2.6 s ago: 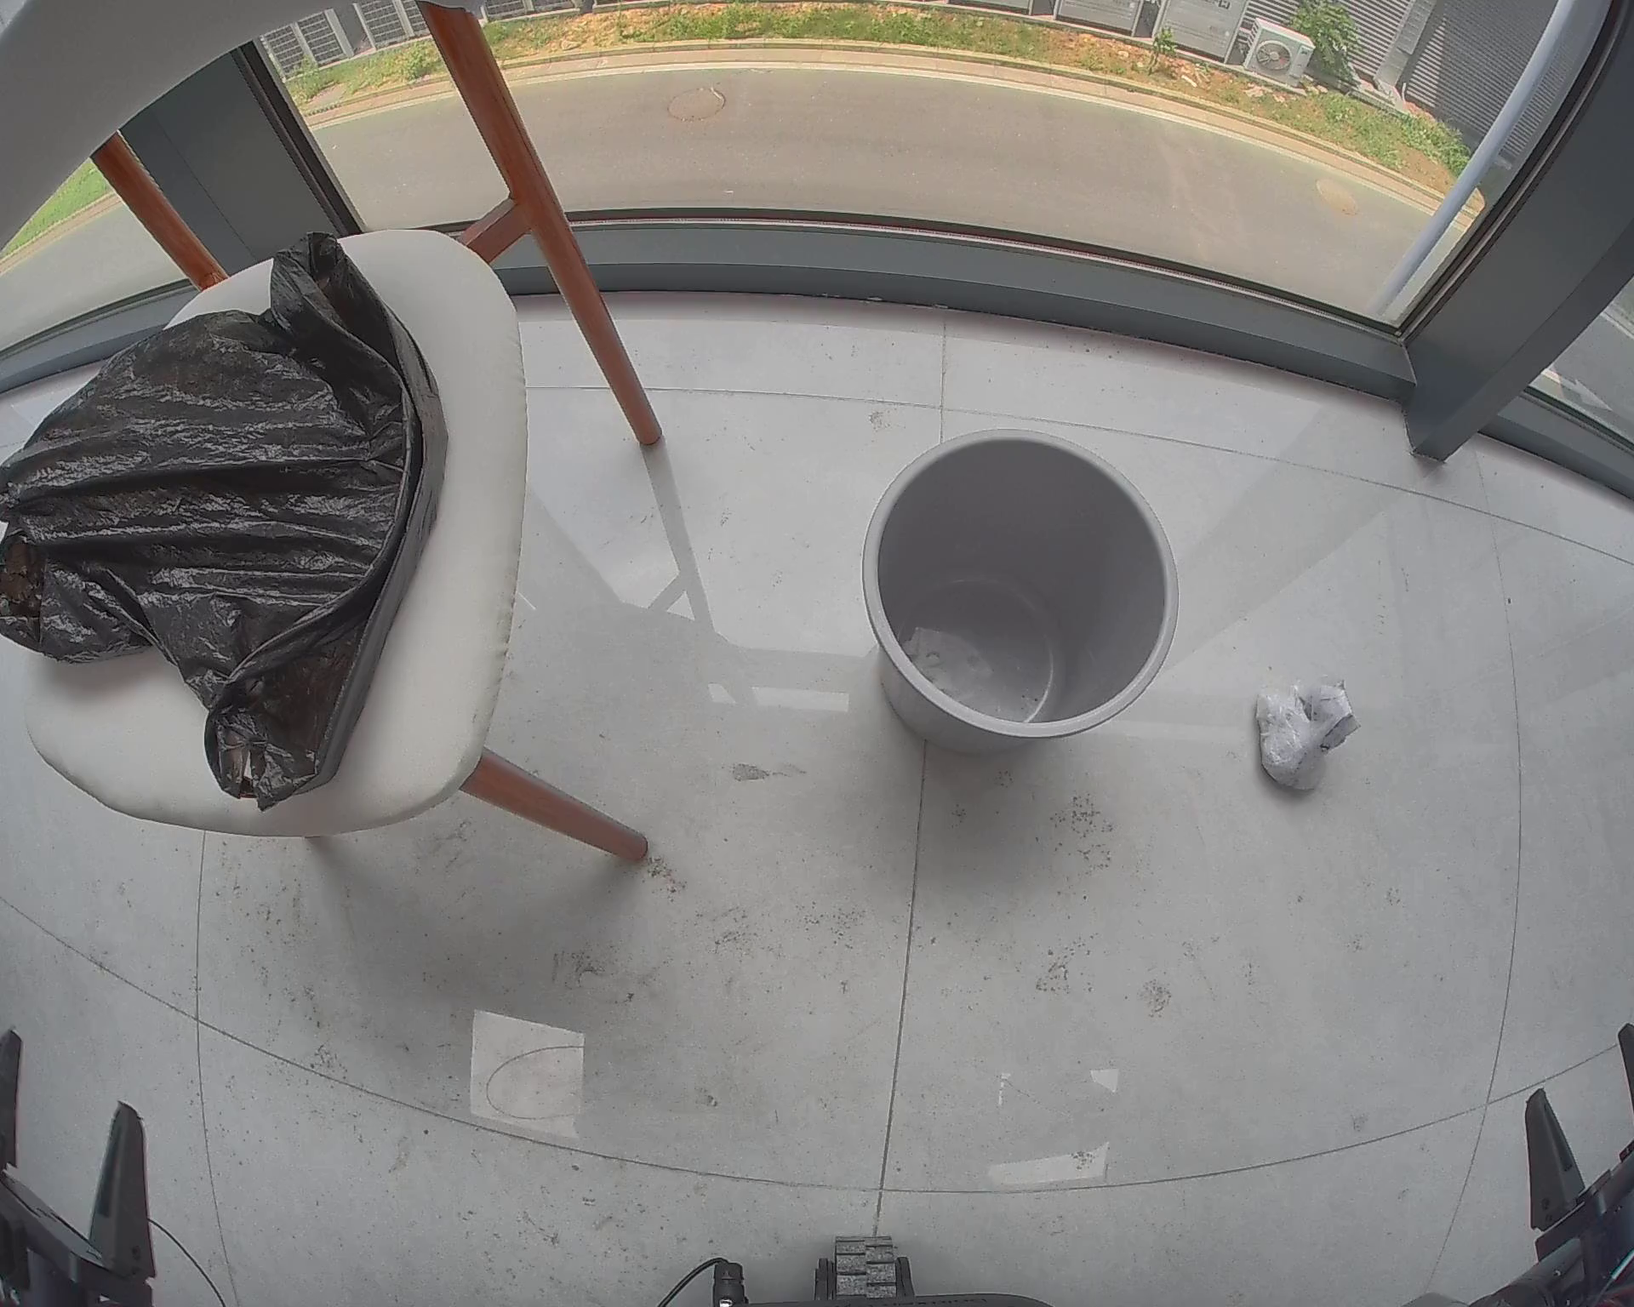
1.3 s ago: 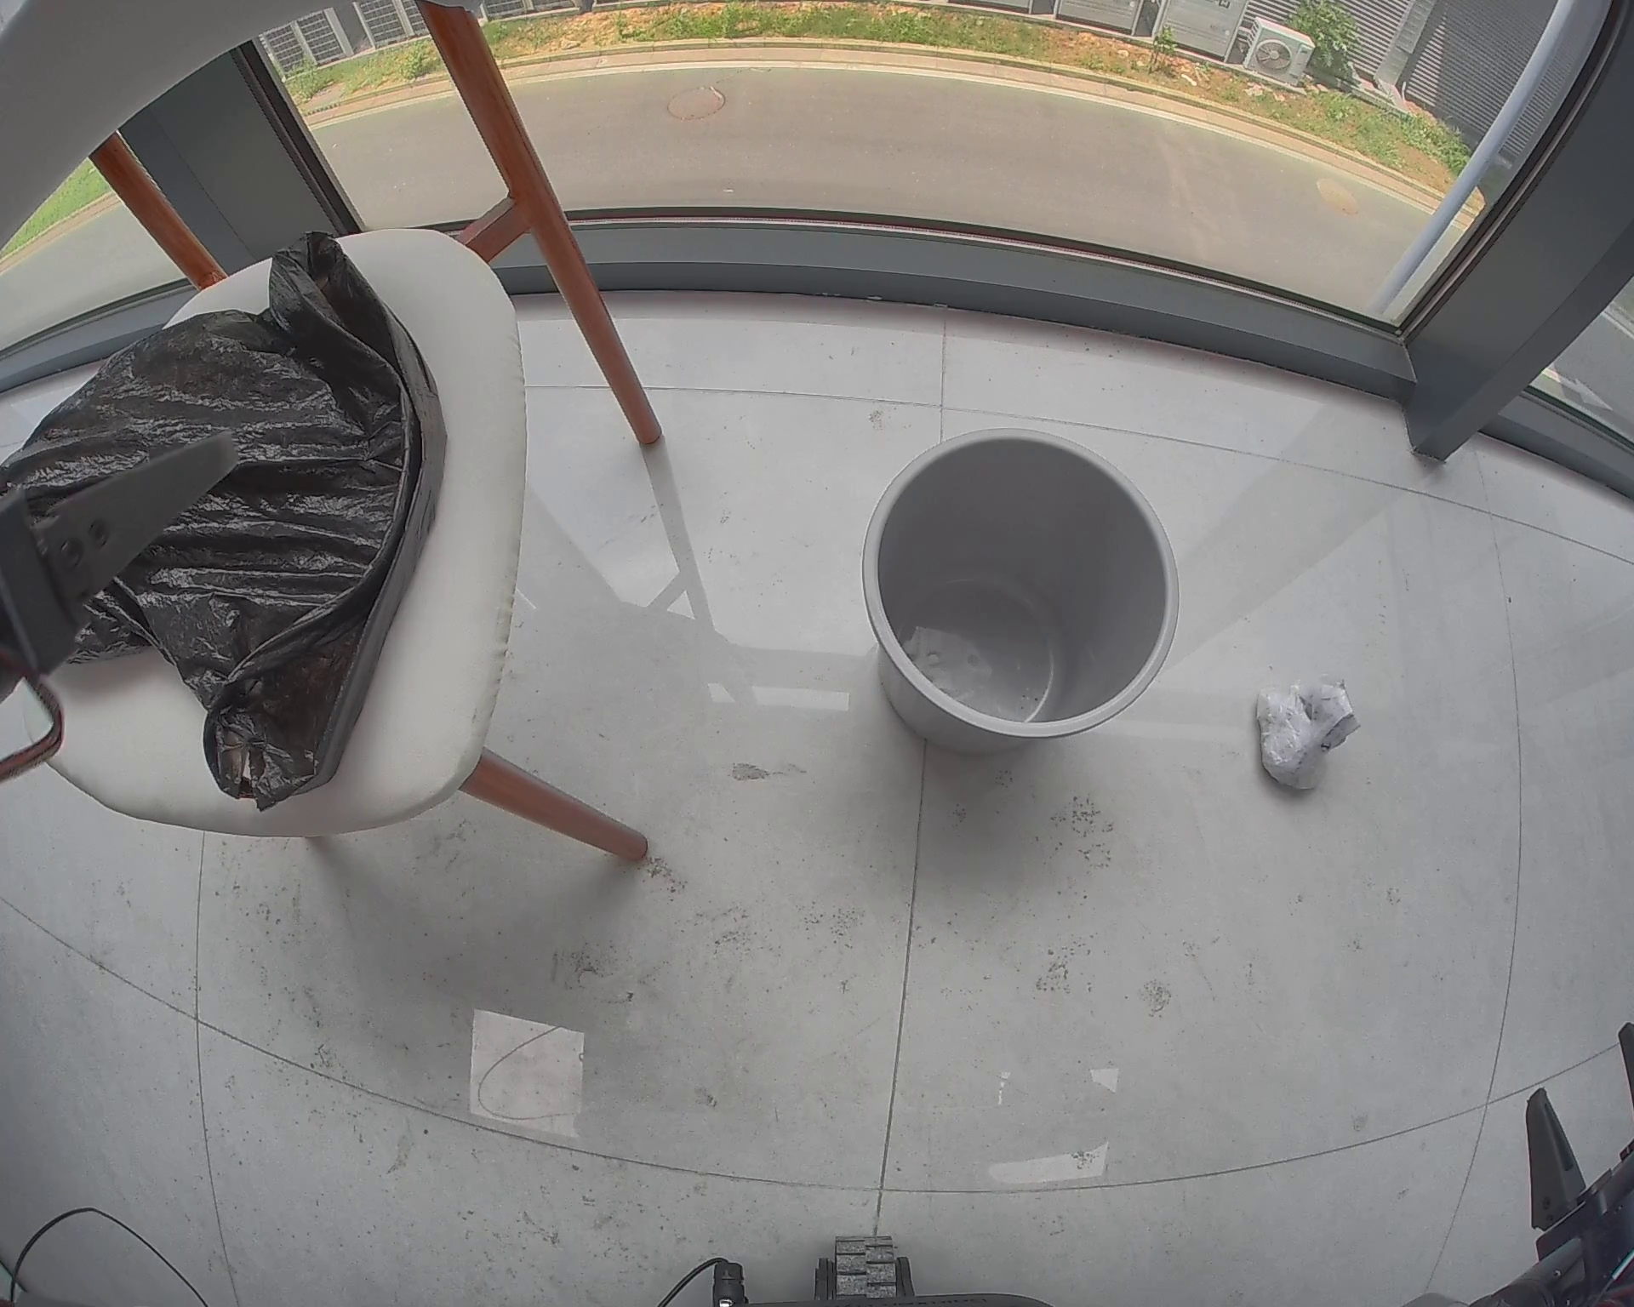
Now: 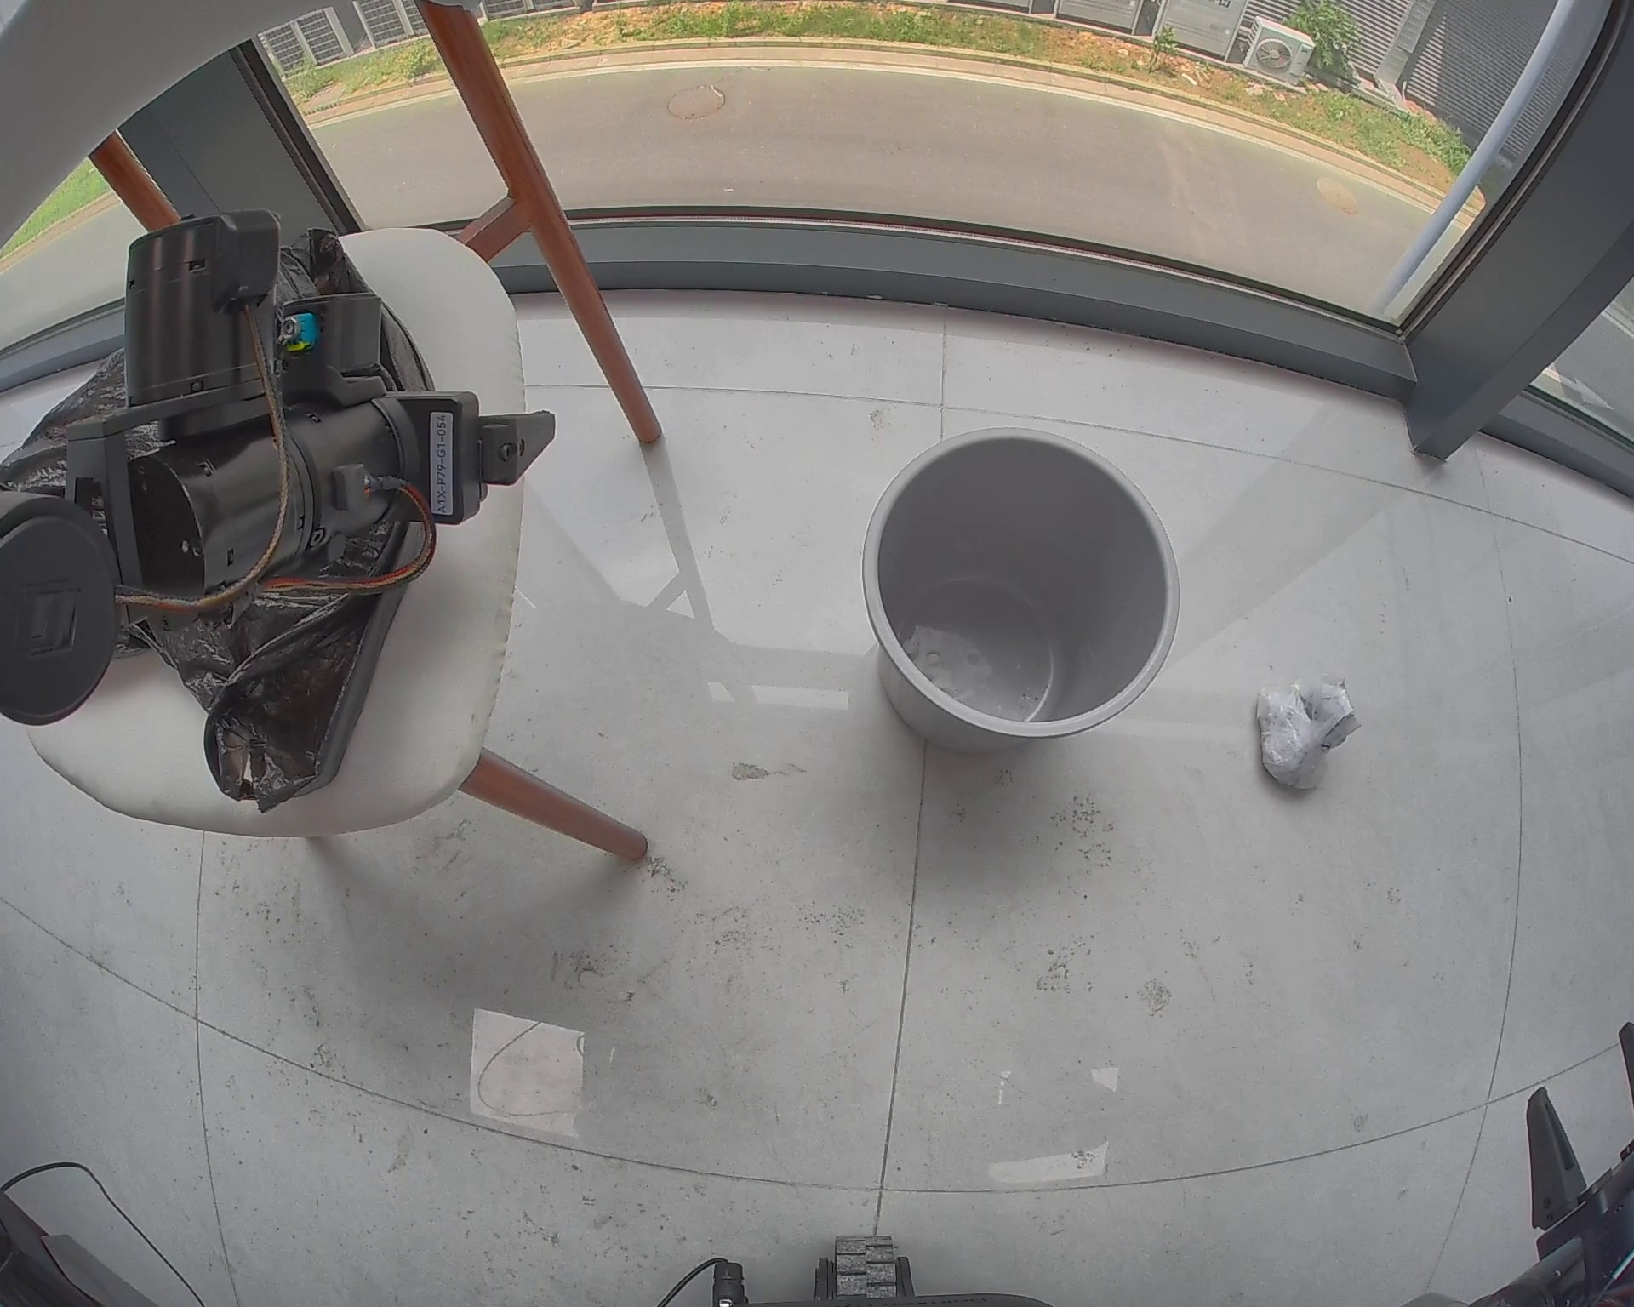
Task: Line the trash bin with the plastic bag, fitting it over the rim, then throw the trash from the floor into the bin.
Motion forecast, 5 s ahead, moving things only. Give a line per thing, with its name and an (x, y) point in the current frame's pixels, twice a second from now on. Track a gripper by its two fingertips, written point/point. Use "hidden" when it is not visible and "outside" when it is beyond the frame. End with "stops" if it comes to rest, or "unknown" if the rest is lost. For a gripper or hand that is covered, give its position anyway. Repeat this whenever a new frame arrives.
black plastic bag: (245, 505) (256, 527) (235, 541) (204, 536) (276, 511) (324, 495) (392, 466) (497, 433) (667, 470) (811, 541) (815, 576)
robot's left gripper: (388, 426)/(543, 429) (462, 470)/(474, 471) (392, 466)/(401, 465) (302, 298)/(304, 287) (351, 250)/(349, 237) (422, 263)/(421, 251) (486, 212)/(486, 201) (599, 179)/(598, 168) (788, 250)/(788, 239) (898, 388)/(900, 381) (855, 462)/(858, 457)

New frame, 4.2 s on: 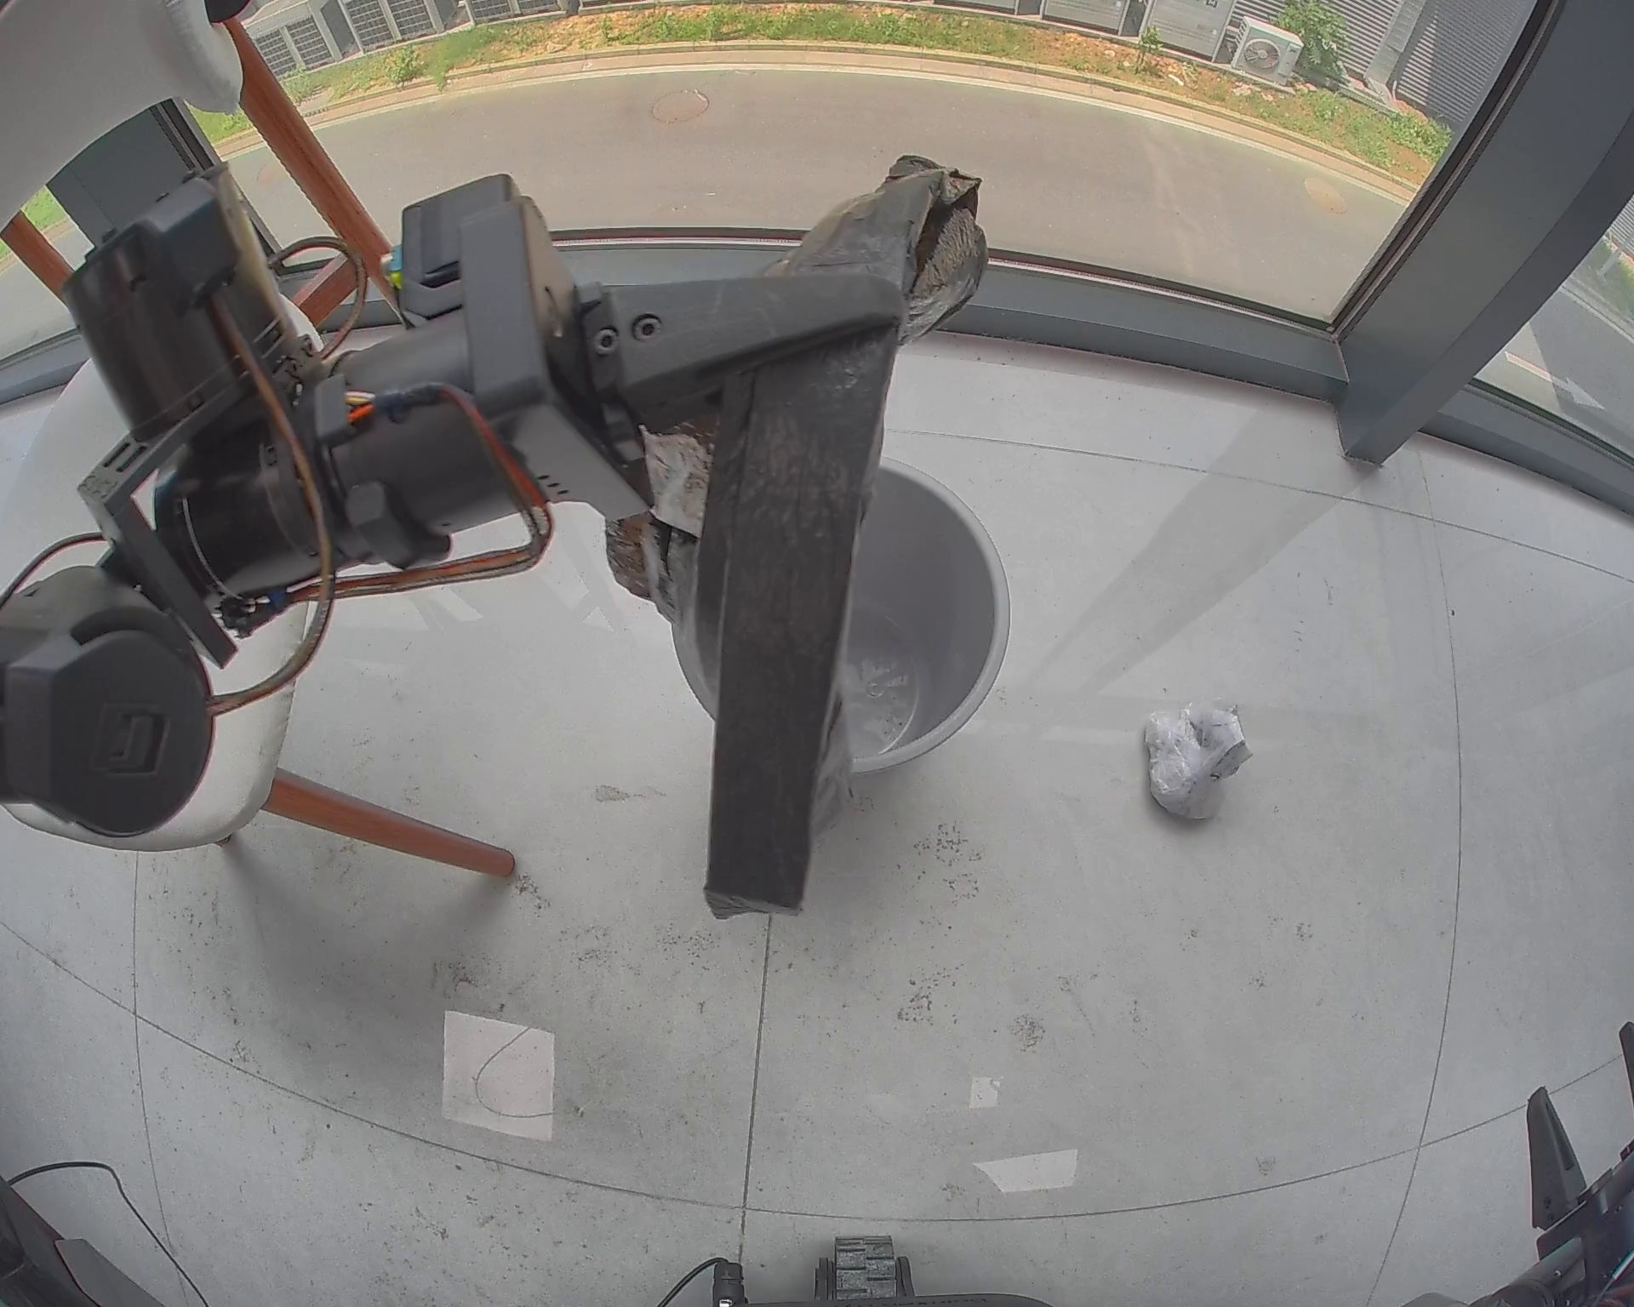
black plastic bag: (786, 511) (827, 562) (807, 585) (787, 608) (789, 624) (791, 629) (781, 631) stops
robot's left gripper: (887, 302)/(889, 293) (872, 407)/(874, 401) (833, 477)/(837, 472) (795, 527)/(802, 524) (850, 557)/(857, 554) (843, 576)/(851, 574) (827, 620)/(835, 619) (815, 649)/(823, 650) (828, 678)/(836, 681) (821, 678)/(829, 683) (811, 677)/(818, 684)
robot's right gripper: (1538, 1091)/(1623, 1033) (1538, 1092)/(1622, 1034) (1538, 1091)/(1623, 1033) (1538, 1091)/(1623, 1034) (1537, 1093)/(1622, 1034) (1595, 1018)/outside (1617, 716)/outside (1414, 508)/(1464, 586) (1203, 422)/(1289, 519) (1077, 377)/(1179, 477) (1010, 392)/(1117, 502)

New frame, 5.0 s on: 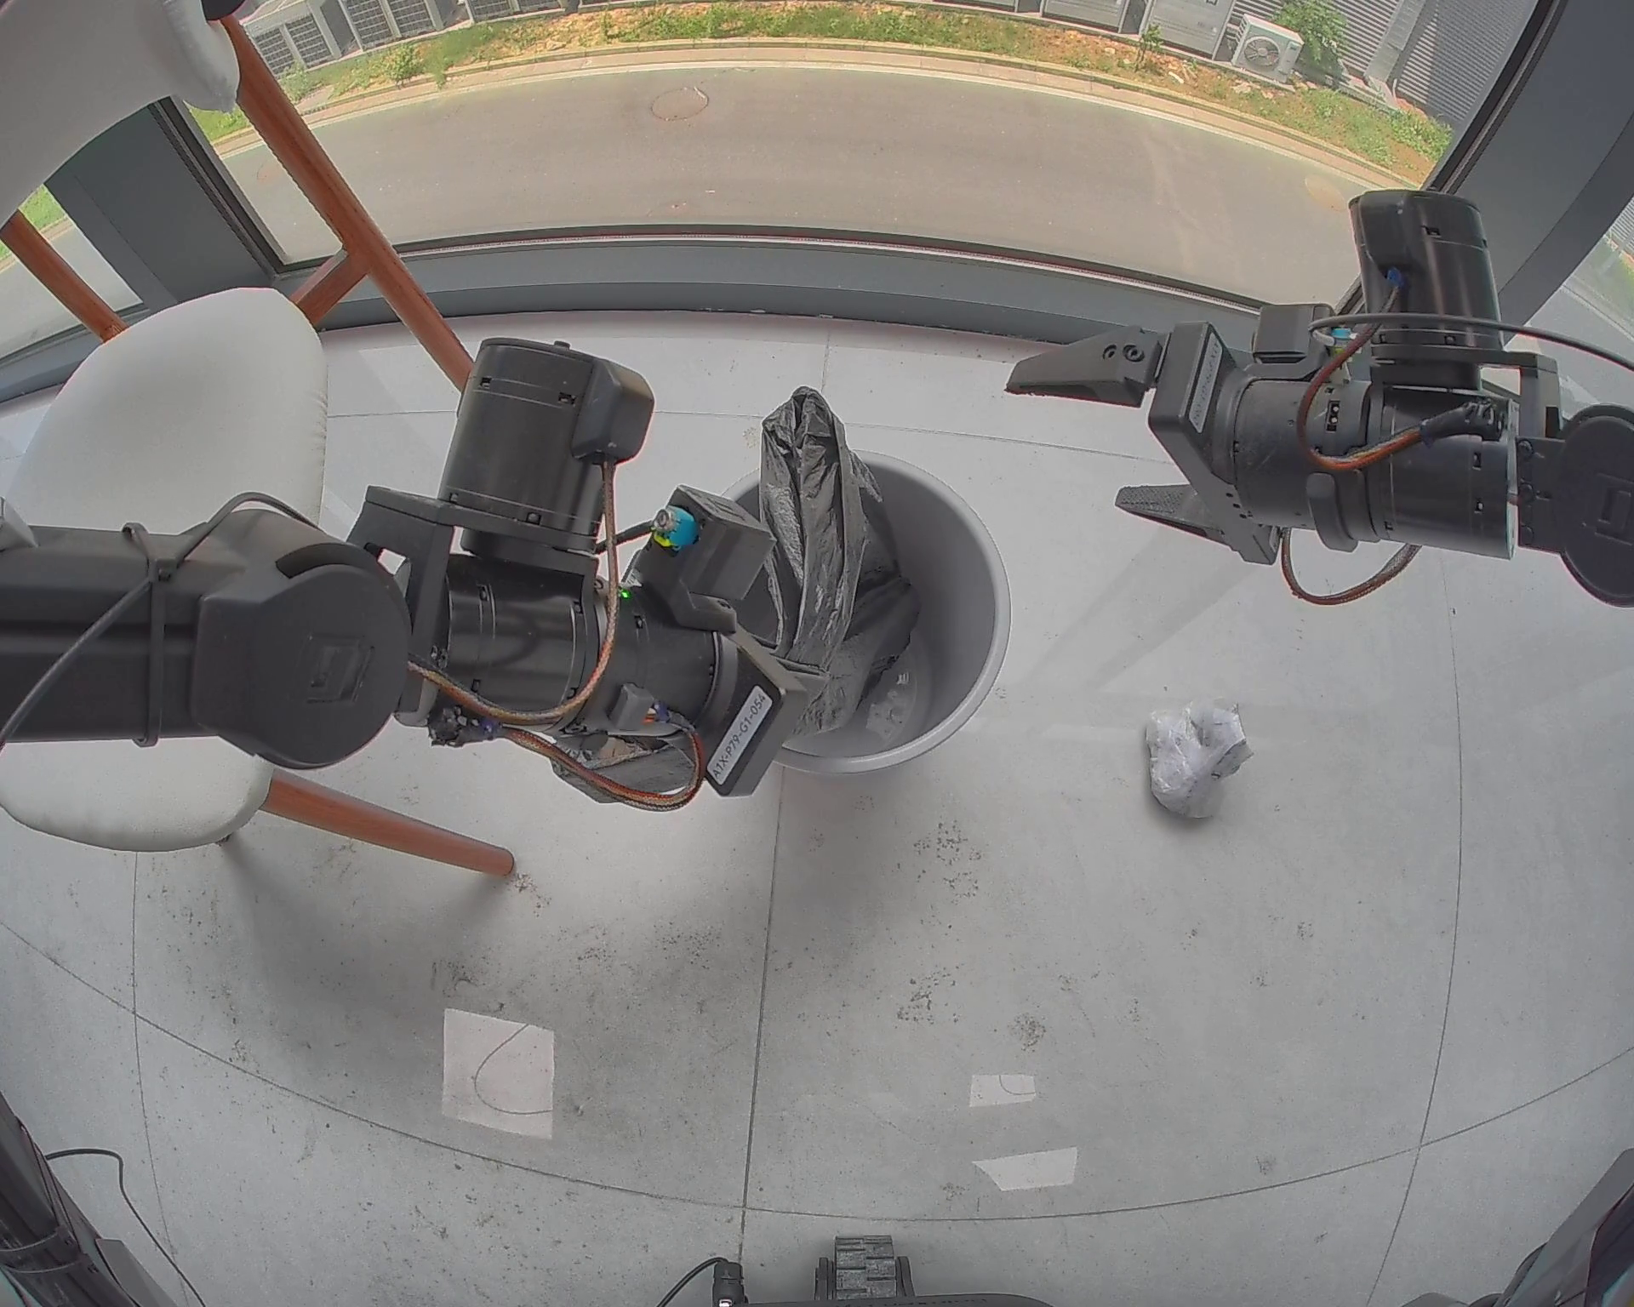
black plastic bag: (776, 628) (797, 618) (802, 628) (821, 634) (830, 645) (824, 662) (822, 657) (819, 602) (828, 592) (841, 620) (836, 631)
robot's left gripper: (811, 677)/(818, 684) (814, 704)/(820, 712) (798, 730)/(801, 740) (802, 736)/(804, 746) (802, 749)/(804, 759) (772, 740)/(775, 750) (769, 724)/(774, 734) (778, 681)/(785, 689) (824, 646)/(831, 653) (798, 599)/(919, 701) (793, 584)/(916, 681)
robot's right gripper: (1010, 392)/(1117, 502) (960, 454)/(1075, 563) (910, 530)/(1035, 617) (868, 599)/(1000, 662) (877, 648)/(1012, 694) (905, 659)/(1040, 698) (939, 652)/(951, 656) (907, 561)/(914, 562) (948, 497)/(954, 499) (974, 577)/(980, 578) (975, 593)/(981, 595)

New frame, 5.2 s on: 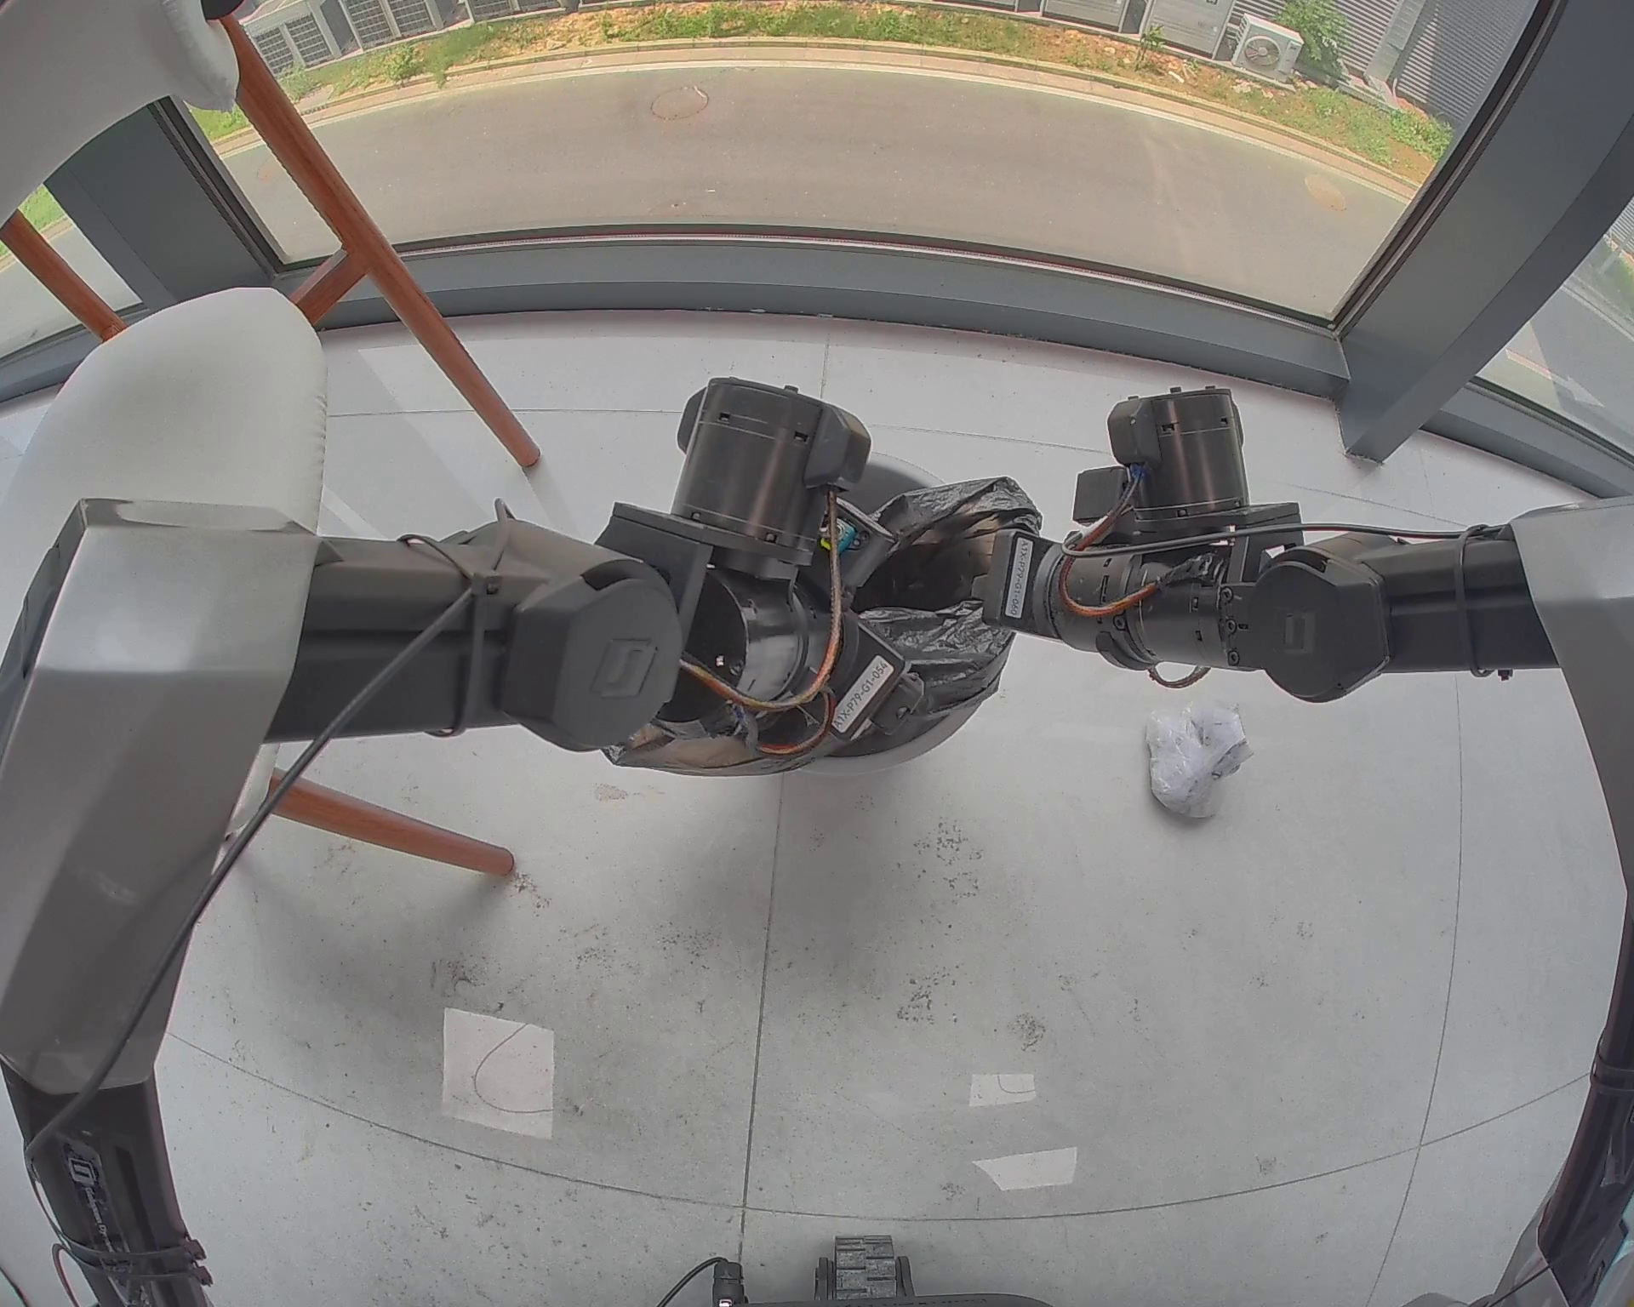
black plastic bag: (832, 638) (817, 643) (832, 641) (842, 614) (843, 624) (848, 641) (848, 705) (853, 671) (850, 655) (848, 638) (838, 636)
robot's left gripper: (783, 585)/(906, 683) (739, 578)/(860, 670) (798, 623)/(804, 627) (775, 520)/(780, 524) (750, 600)/(756, 604) (776, 635)/(781, 638) (768, 746)/(773, 749) (791, 692)/(796, 695) (803, 620)/(808, 623) (793, 535)/(798, 538) (683, 496)/(692, 500)
robot's right gripper: (976, 597)/(982, 598) (985, 603)/(990, 604) (1009, 598)/(1014, 599) (1000, 525)/(1005, 526) (1018, 488)/(1025, 489) (975, 426)/(1079, 448) (988, 414)/(1092, 438) (991, 396)/(1095, 421) (990, 400)/(1094, 425) (995, 405)/(1100, 430) (1003, 400)/(1109, 425)

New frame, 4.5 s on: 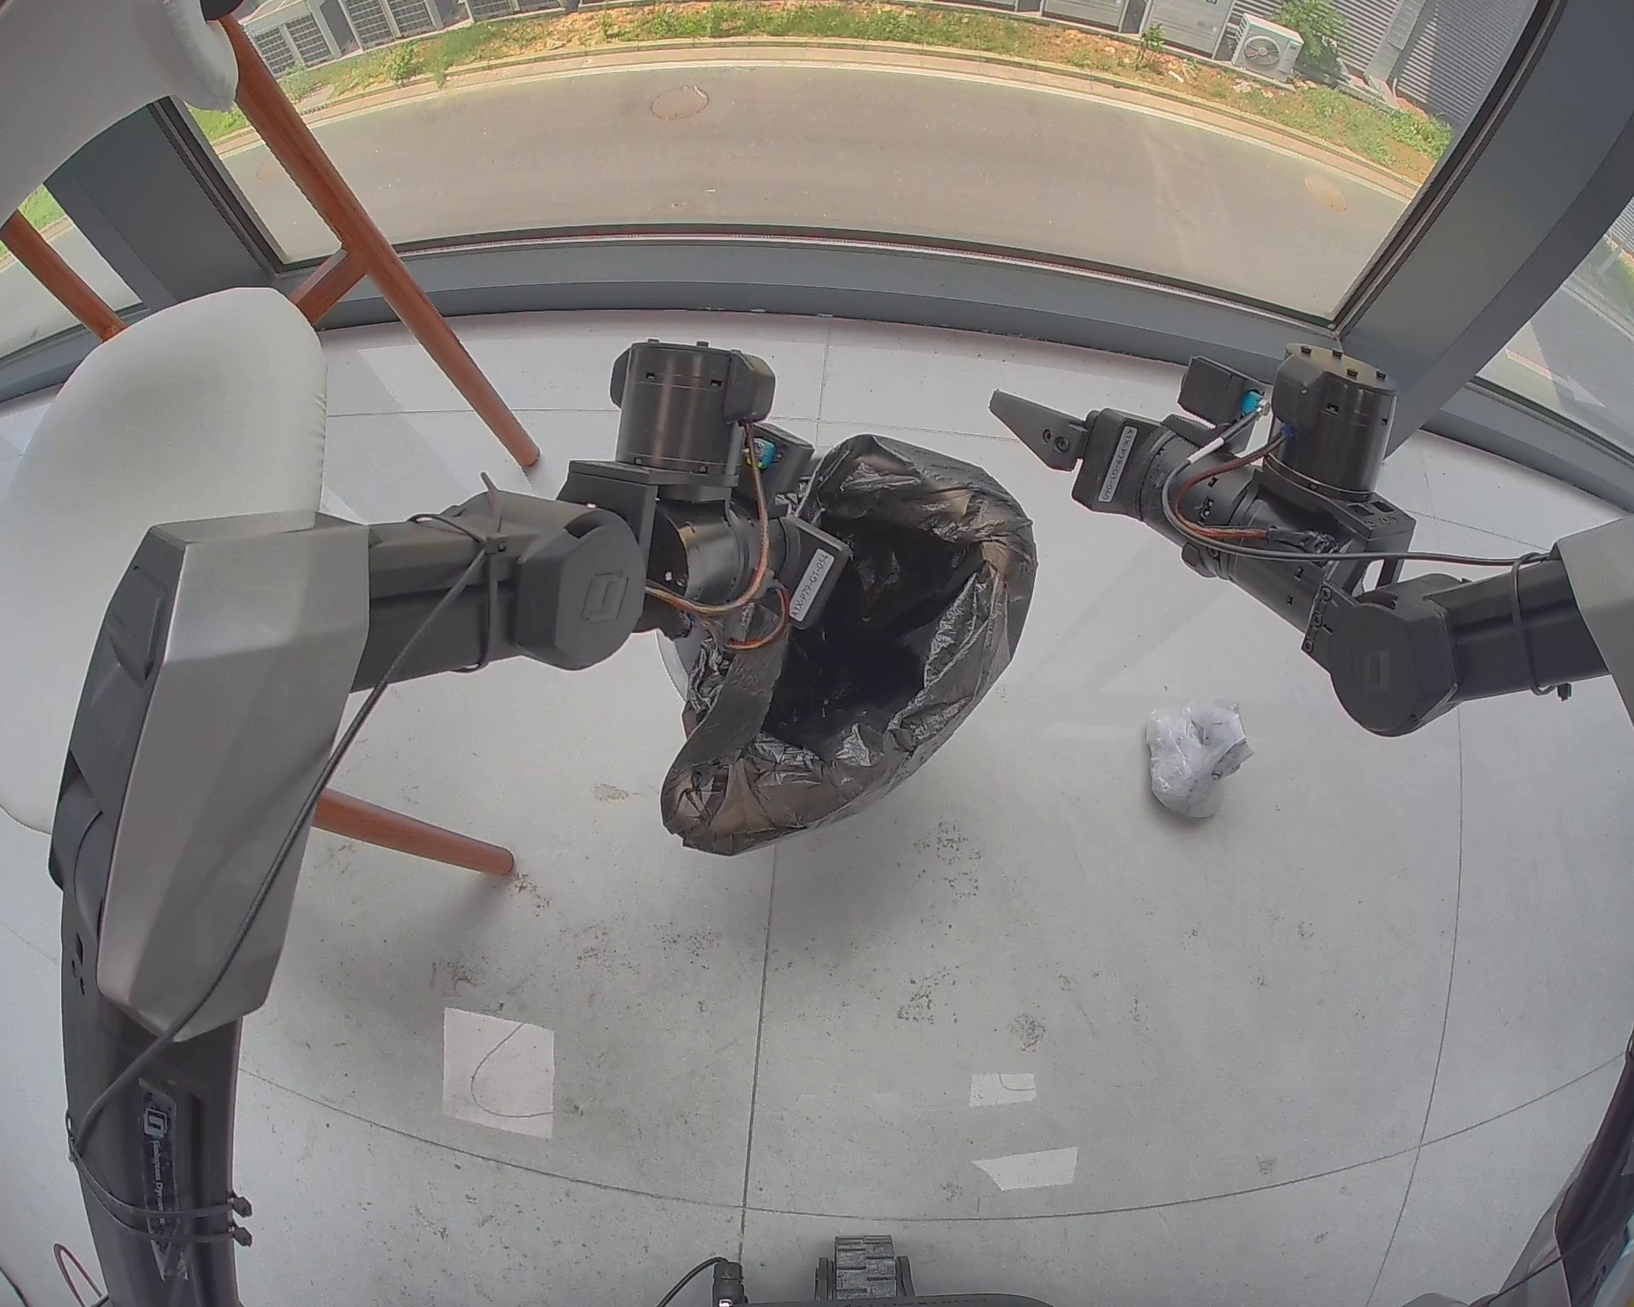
robot's left gripper: (793, 535)/(798, 538) (683, 496)/(692, 500) (573, 478)/(682, 529) (561, 466)/(668, 520) (676, 549)/(788, 622) (659, 573)/(770, 646) (525, 716)/(645, 829) (257, 877)/(390, 1004) (476, 743)/(641, 813) (558, 569)/(715, 593) (581, 611)/(719, 632)
robot's right gripper: (995, 405)/(1100, 430) (1003, 400)/(1109, 425) (997, 416)/(1105, 440) (997, 423)/(1104, 446) (993, 429)/(1102, 453) (993, 434)/(1102, 458) (1005, 446)/(1114, 469) (1007, 459)/(1116, 481) (1030, 500)/(1140, 521) (1035, 532)/(1147, 552) (1006, 530)/(1122, 547)

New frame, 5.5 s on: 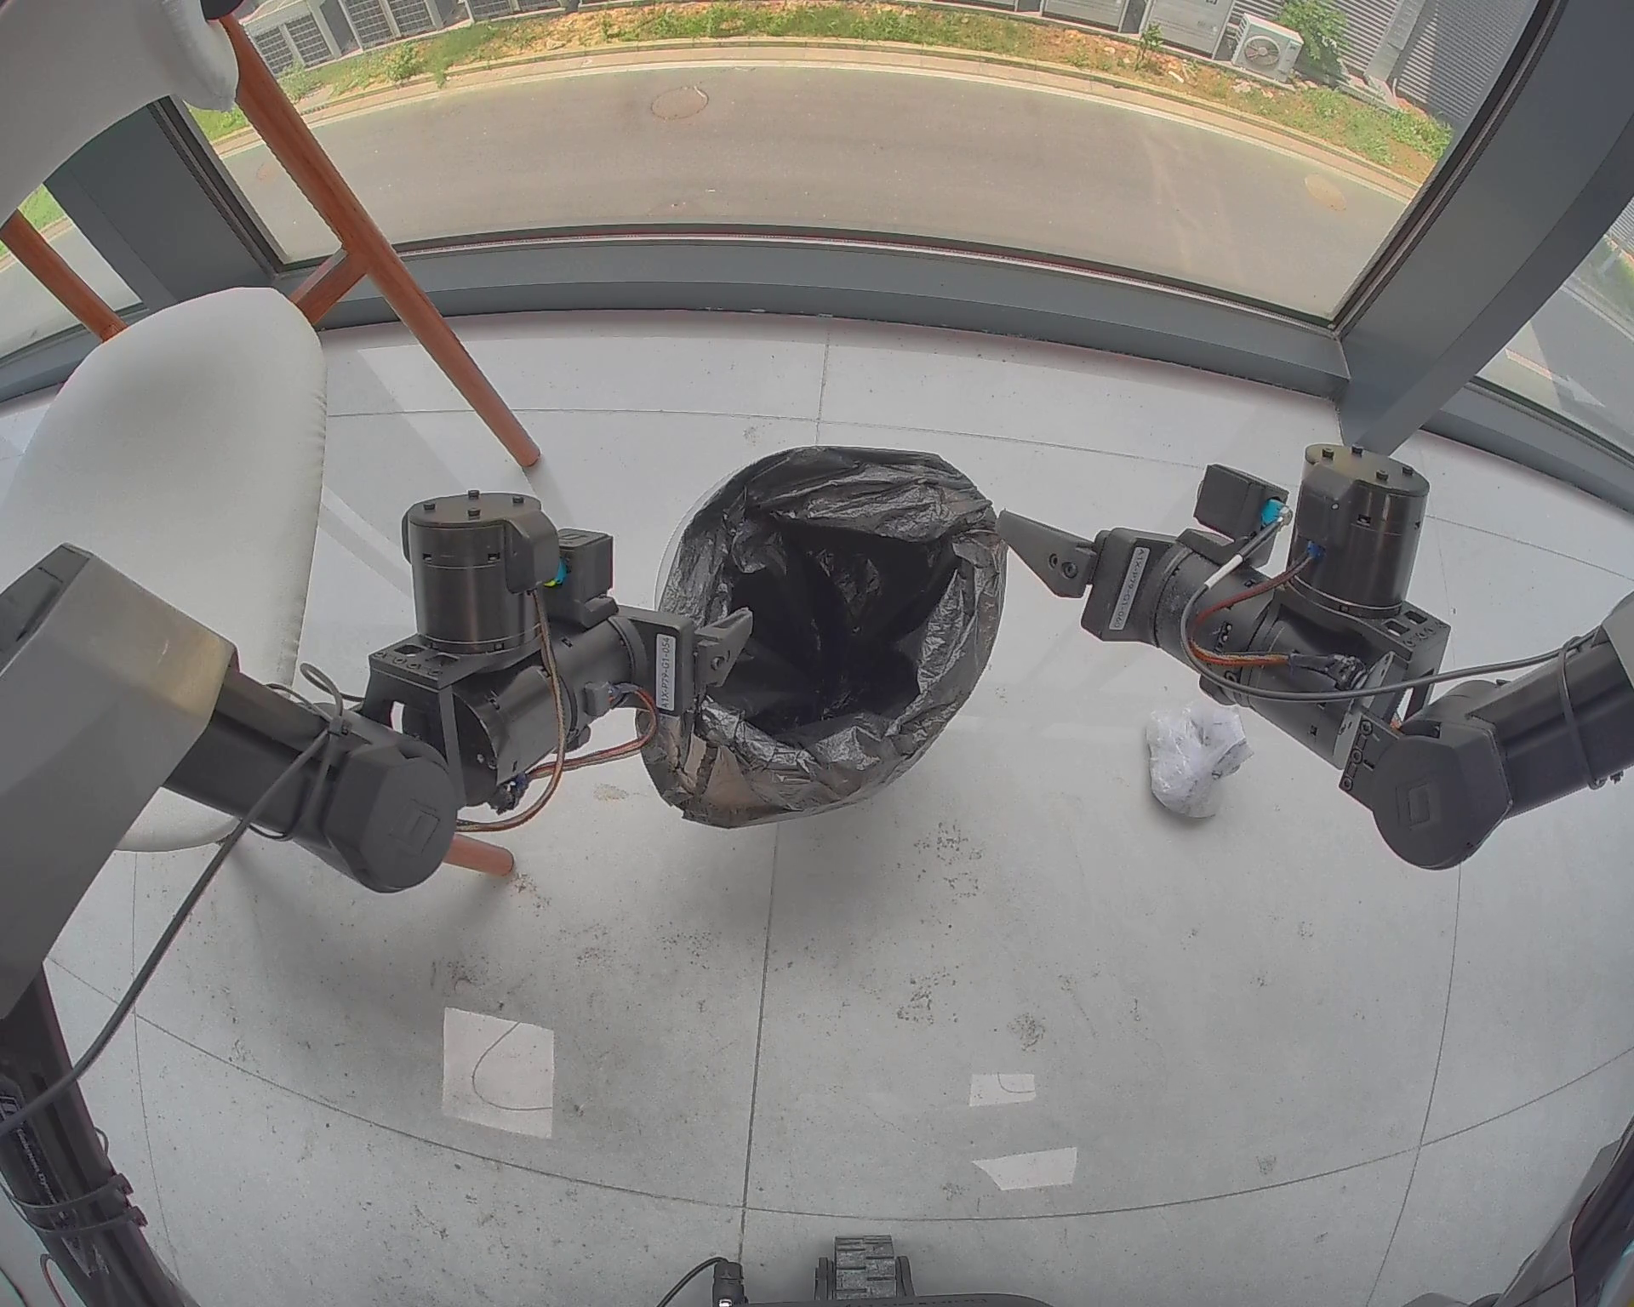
black plastic bag: (820, 633) (821, 633) (819, 630) (793, 615) (794, 606) (808, 612) (822, 618) (797, 625) (745, 633) (694, 640) (676, 646)
robot's left gripper: (605, 598)/(740, 620) (626, 596)/(756, 636) (686, 618)/(692, 620) (573, 527)/(578, 528) (528, 493)/(606, 499) (546, 503)/(674, 510) (565, 540)/(704, 554) (431, 526)/(573, 535) (343, 465)/(484, 471) (282, 467)/(420, 468) (261, 454)/(399, 450)
robot's right gripper: (1001, 528)/(1118, 545) (1001, 528)/(1118, 546) (1000, 528)/(1116, 546) (998, 531)/(1115, 548) (995, 533)/(1112, 550) (975, 584)/(1095, 594) (1054, 633)/(1164, 658) (1186, 733)/(1277, 751) (1107, 750)/(1199, 750) (1059, 736)/(1148, 736) (1083, 690)/(1168, 685)

